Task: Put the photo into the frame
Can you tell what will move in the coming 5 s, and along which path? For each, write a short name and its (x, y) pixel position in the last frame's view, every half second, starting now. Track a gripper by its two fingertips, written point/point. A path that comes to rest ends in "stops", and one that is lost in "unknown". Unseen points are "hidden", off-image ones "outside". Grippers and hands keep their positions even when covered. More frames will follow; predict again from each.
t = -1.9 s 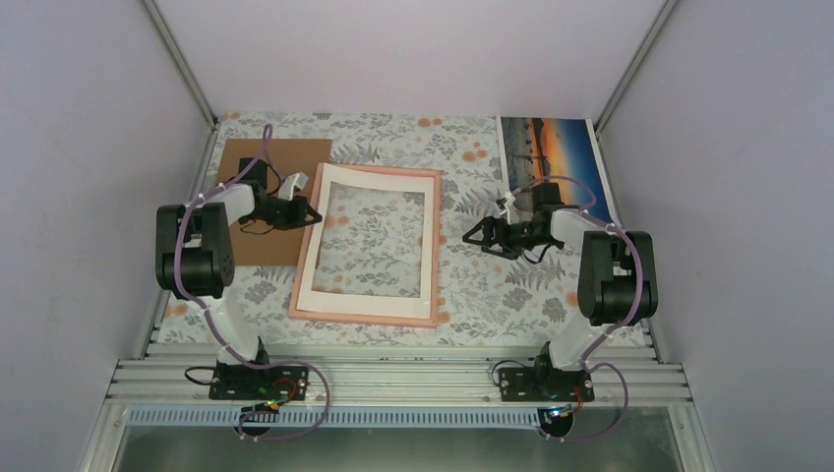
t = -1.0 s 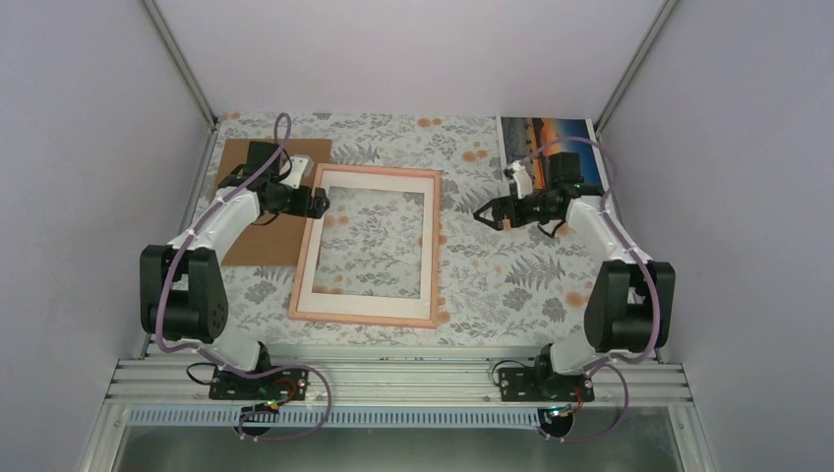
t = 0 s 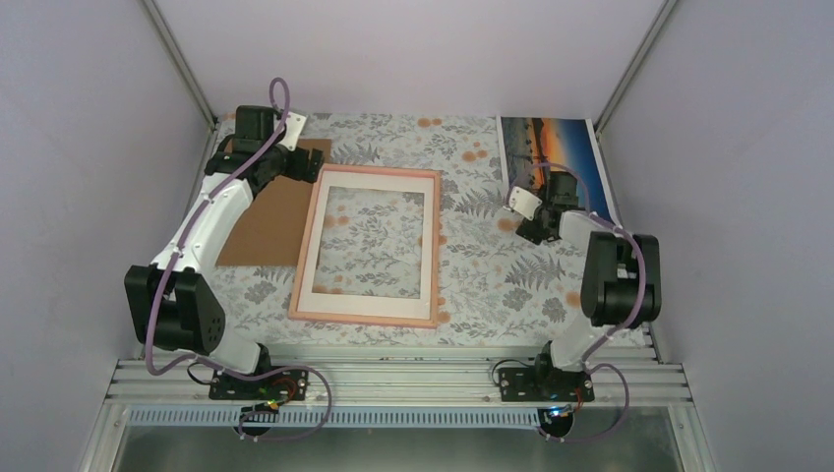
sunset photo with white back: (555, 173) (549, 153) (491, 167) (470, 191) (456, 195) (441, 199) (399, 243) (387, 243) (374, 243) stops
robot's left gripper: (285, 146)/(323, 159) (298, 134)/(332, 159) (371, 147)/(384, 191) (435, 181)/(436, 216) (442, 188)/(442, 188) (408, 184)/(408, 184) (367, 213)/(368, 213) (352, 222)/(352, 222) (336, 219)/(337, 219) (334, 220)/(334, 220) (339, 224)/(341, 224)
robot's right gripper: (524, 228)/(541, 197) (530, 188)/(531, 187) (513, 191)/(513, 190) (497, 193)/(497, 192) (494, 202)/(513, 150) (501, 162)/(544, 114) (484, 206)/(508, 190) (472, 238)/(488, 244) (470, 243)/(484, 252) stops

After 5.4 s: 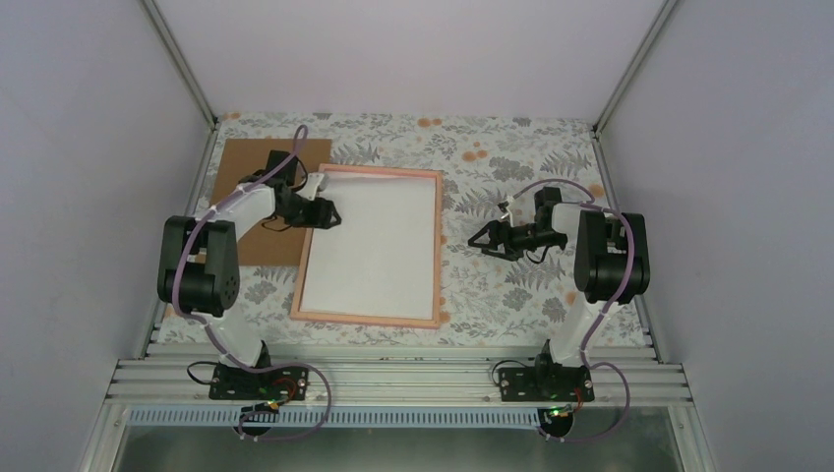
sunset photo with white back: (373, 245) (373, 245) (377, 245) (407, 230) (426, 215) (433, 210) stops
pink wooden picture frame: (373, 245) (373, 245) (377, 245) (407, 230) (426, 216) (433, 211) stops
cream mat border: (373, 245) (373, 245) (377, 245) (407, 230) (426, 215) (433, 210) stops
robot's left gripper: (321, 220)/(340, 221) (298, 216)/(325, 220) (307, 238)/(330, 238) (339, 229)/(359, 228) (364, 204)/(384, 207) (262, 155)/(297, 162) (201, 178)/(236, 179) (209, 203)/(242, 200) (218, 212)/(249, 211) (225, 225)/(255, 221) (226, 227)/(255, 221)
robot's right gripper: (469, 243)/(484, 251) (465, 246)/(479, 253) (446, 249)/(456, 256) (462, 225)/(471, 233) (486, 194)/(498, 202) (469, 140)/(493, 128) (387, 150)/(404, 149) (315, 205)/(340, 208) (315, 225)/(343, 231) stops

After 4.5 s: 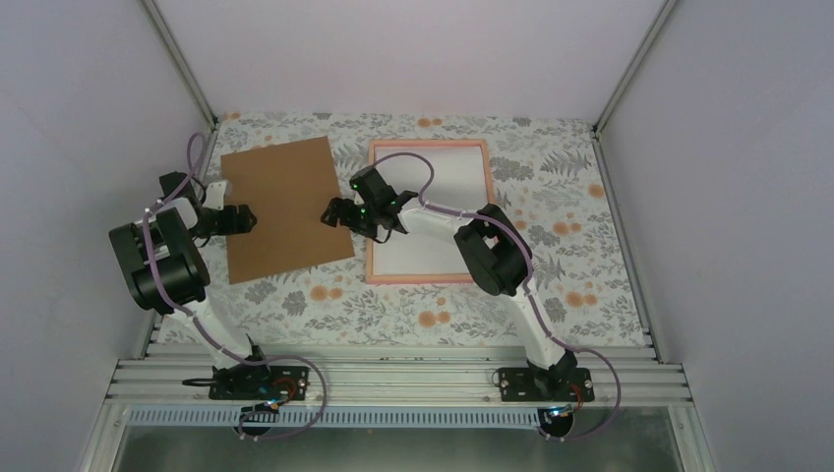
brown backing board: (284, 209) (282, 206) (280, 205) (287, 197) (314, 199) (323, 202) (325, 204) (325, 205) (324, 205) (317, 201) (309, 194)
robot's left gripper: (225, 225)/(255, 220) (226, 227)/(254, 221) (224, 220)/(250, 215) (237, 219)/(261, 216) (265, 222)/(287, 221) (269, 225)/(290, 223) (269, 225)/(290, 223) (269, 225)/(290, 223) (270, 226)/(291, 224) (267, 224)/(290, 224) (264, 191)/(298, 217)
robot's right gripper: (322, 220)/(351, 229) (319, 225)/(348, 231) (313, 225)/(338, 233) (317, 197)/(338, 206) (360, 204)/(380, 214) (370, 215)/(391, 223) (371, 215)/(391, 223) (376, 212)/(395, 218) (375, 221)/(391, 226) (371, 216)/(375, 219) (363, 203)/(364, 203)

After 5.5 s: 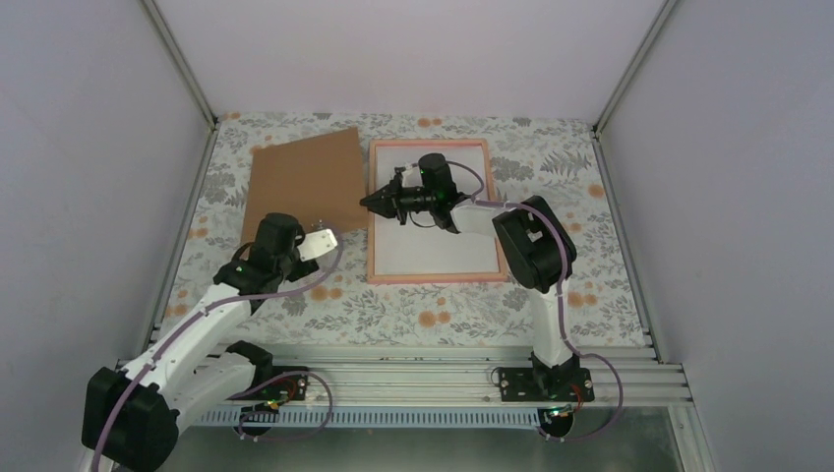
brown backing board: (305, 188) hidden hidden (354, 183) (358, 178) (372, 173) (407, 184) (431, 190) (442, 198) (442, 203) (433, 207)
robot's left gripper: (292, 222)/(309, 253) (304, 202)/(304, 203) (293, 177)/(293, 178) (297, 193)/(297, 194) (294, 181)/(297, 188) (200, 89)/(252, 121) (237, 143)/(278, 170) (249, 160)/(288, 186) (263, 166)/(299, 191) (267, 168)/(302, 193) (270, 170)/(304, 195)
robot's right gripper: (362, 202)/(362, 203) (369, 177)/(376, 195) (410, 174)/(427, 153) (396, 185)/(401, 144) (387, 182)/(387, 180) (406, 148)/(406, 148) (441, 164)/(441, 165) (466, 159)/(466, 159) (480, 172)/(480, 172) (478, 175)/(478, 176) (471, 183)/(471, 184)

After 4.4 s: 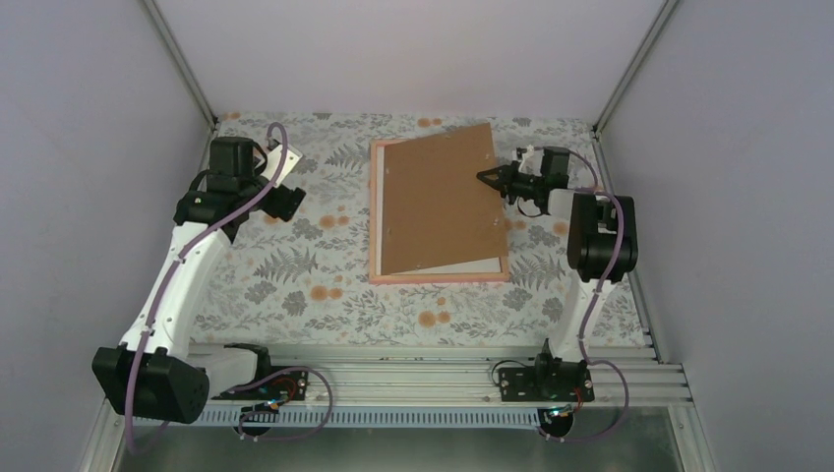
sunset photo with white back: (435, 210) (429, 215) (421, 219) (420, 220) (419, 220) (418, 220) (418, 220) hidden hidden hidden hidden
pink wooden picture frame: (435, 211) (429, 215) (421, 219) stops
cream mat border: (435, 210) (429, 215) (421, 219) (420, 220) (418, 220) (417, 220) hidden hidden hidden hidden hidden
brown backing board: (443, 202) (434, 207) (425, 210) (422, 213) (419, 215) stops
robot's left gripper: (267, 167)/(302, 192) (270, 170)/(304, 195) (270, 172)/(304, 197) (272, 174)/(306, 199) (275, 176)/(308, 200) (275, 174)/(308, 198) (273, 169)/(308, 195) (273, 161)/(308, 188) (356, 212)/(369, 244) (401, 252)/(407, 283) (399, 252)/(405, 284)
robot's right gripper: (479, 175)/(479, 176) (474, 179)/(474, 180) (460, 185)/(460, 186) (455, 186)/(455, 186) (449, 187)/(453, 194) (438, 185)/(457, 200) (436, 188)/(462, 197) (443, 189)/(471, 192) (453, 201)/(470, 202) (456, 234)/(469, 230) (460, 240)/(474, 232)

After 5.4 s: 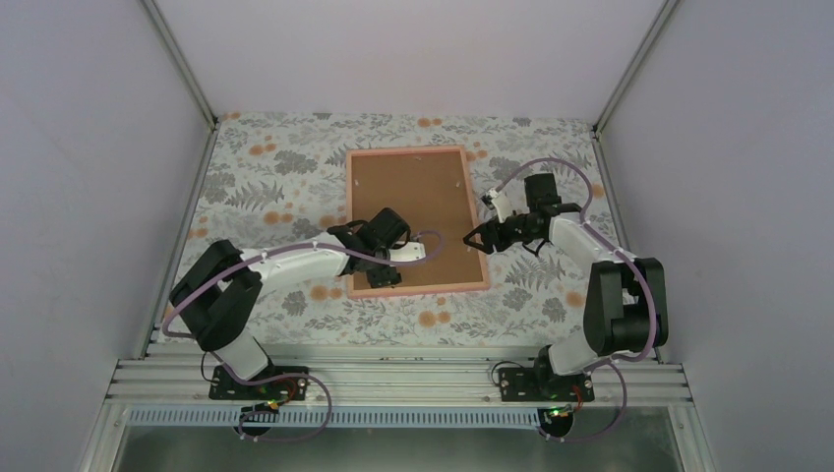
robot's left gripper: (388, 243)/(394, 275) (393, 248)/(402, 279) (389, 251)/(402, 280) (388, 257)/(400, 287) (383, 256)/(395, 285) (375, 252)/(388, 282) (385, 283)/(385, 316) (372, 277)/(372, 297) (393, 263)/(396, 282) (387, 264)/(390, 283) (380, 261)/(381, 278)
robot's right gripper: (465, 240)/(478, 231) (468, 265)/(476, 247) (442, 298)/(442, 277) (437, 302)/(436, 285) (438, 291)/(437, 288) (438, 297)/(438, 292) (425, 273)/(427, 261) (416, 263)/(419, 257) (411, 254)/(414, 251) stops

